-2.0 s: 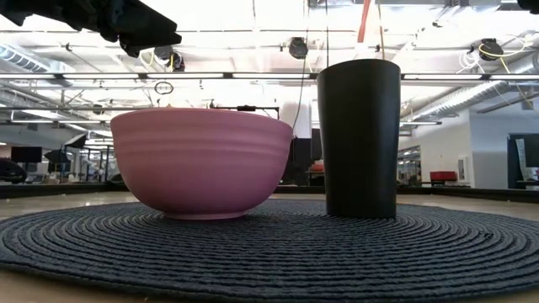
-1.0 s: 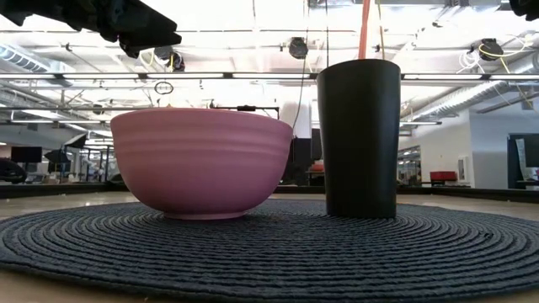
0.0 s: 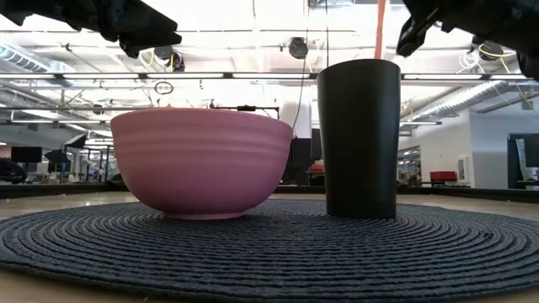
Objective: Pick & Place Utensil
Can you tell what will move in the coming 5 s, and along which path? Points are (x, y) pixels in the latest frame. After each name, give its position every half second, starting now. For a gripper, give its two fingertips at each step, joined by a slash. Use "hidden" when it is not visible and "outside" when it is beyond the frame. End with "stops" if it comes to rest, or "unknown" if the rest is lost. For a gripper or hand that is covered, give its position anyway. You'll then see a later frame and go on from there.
orange plastic utensil: (376, 71) (372, 91) (376, 93) (377, 95) stops
robot's left gripper: (182, 38)/(178, 27) (182, 38)/(178, 27) (182, 39)/(178, 28) (182, 39)/(178, 28) (182, 39)/(178, 28) (182, 39)/(178, 28) (184, 28)/(181, 17) (184, 27)/(181, 19) (180, 14)/(171, 3) (162, 33)/(154, 24) (149, 49)/(140, 39)
robot's right gripper: outside outside outside outside/(364, 4) outside outside outside (404, 13)/(396, 23) (406, 23)/(397, 33) (398, 53)/(393, 57) (406, 67)/(400, 71)

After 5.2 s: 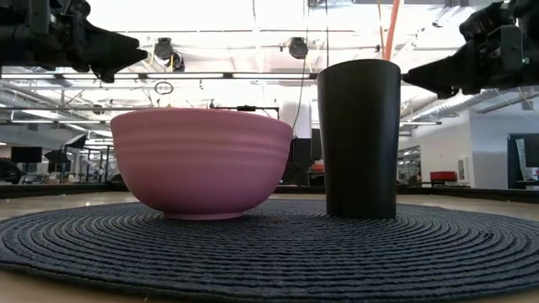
robot's left gripper: (147, 53)/(139, 44) (147, 65)/(139, 57) (139, 76)/(130, 69) (137, 72)/(126, 64) (139, 79)/(131, 72) stops
robot's right gripper: (407, 75)/(402, 79) (410, 80)/(405, 84) (411, 94)/(406, 97) (414, 92)/(407, 96) stops

